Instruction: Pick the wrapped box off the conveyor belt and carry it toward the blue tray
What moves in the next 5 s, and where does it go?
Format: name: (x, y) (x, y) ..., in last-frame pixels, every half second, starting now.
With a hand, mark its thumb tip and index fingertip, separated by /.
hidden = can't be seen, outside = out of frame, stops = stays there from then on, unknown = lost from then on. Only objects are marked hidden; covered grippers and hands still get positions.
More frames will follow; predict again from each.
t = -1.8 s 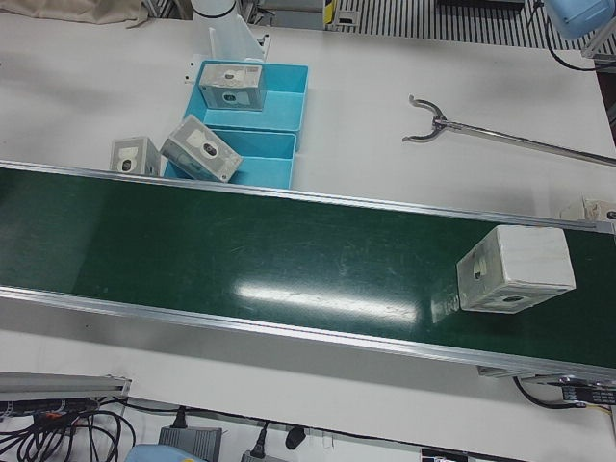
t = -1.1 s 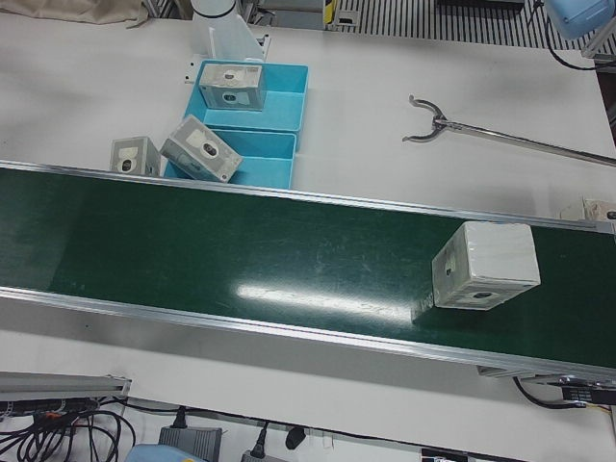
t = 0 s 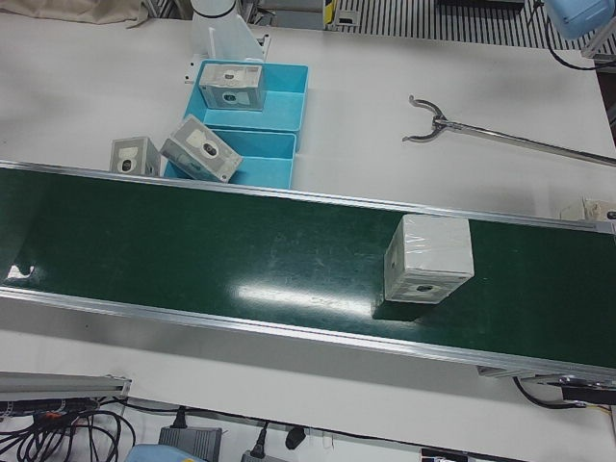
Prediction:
plastic-wrapped white box: (428, 259) (408, 256) (387, 253) (358, 250) (330, 247) (305, 244) (283, 242) (261, 240) (237, 237) (215, 234) (198, 232)

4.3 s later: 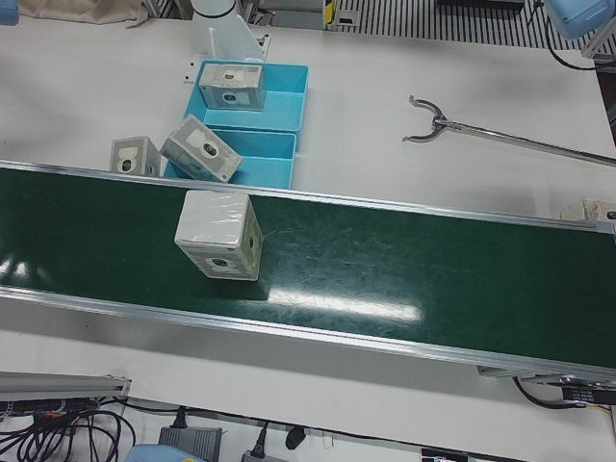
plastic-wrapped white box: (220, 235) (204, 232) (182, 230) (158, 227) (137, 225) (116, 222) (95, 220) (74, 218) (55, 215) (37, 213) (22, 211)

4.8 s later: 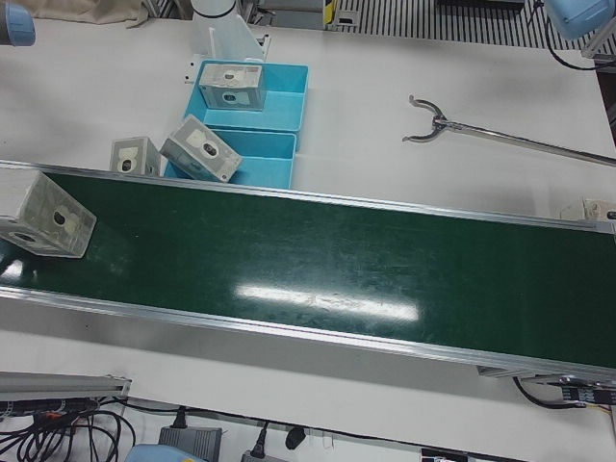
plastic-wrapped white box: (28, 212) (17, 210) (6, 208) (5, 199) (12, 154) (43, 102) (113, 84) (164, 78) (179, 97) (194, 115) (209, 133)
plastic-wrapped white box: hidden hidden hidden hidden hidden (610, 289) (603, 283) (591, 278) (570, 274) (548, 271) (525, 268)
white five-fingered robot hand: outside outside outside outside outside outside outside (154, 43)/(146, 57) (168, 52)/(159, 70) (182, 60)/(171, 83) (174, 70)/(161, 95)

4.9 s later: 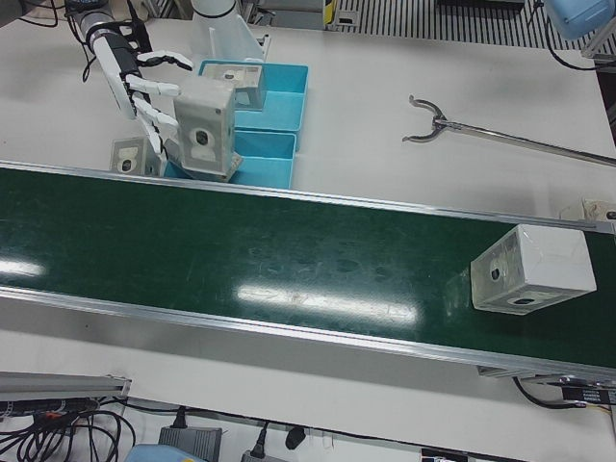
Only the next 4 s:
plastic-wrapped white box: (205, 128) (220, 144) (234, 160) (249, 176) stops
plastic-wrapped white box: (532, 269) (509, 266) (485, 263) (462, 261) (435, 258) (409, 254) (385, 252) (361, 249) (346, 247)
metal reacher tool: (510, 139) (510, 139) (510, 139) (510, 139) (510, 139) (510, 139) (489, 156) (467, 174) (452, 187)
white five-fingered robot hand: (192, 66)/(179, 91) (134, 78)/(120, 104) (77, 91)/(61, 117) (20, 103)/(2, 130) outside outside outside outside outside

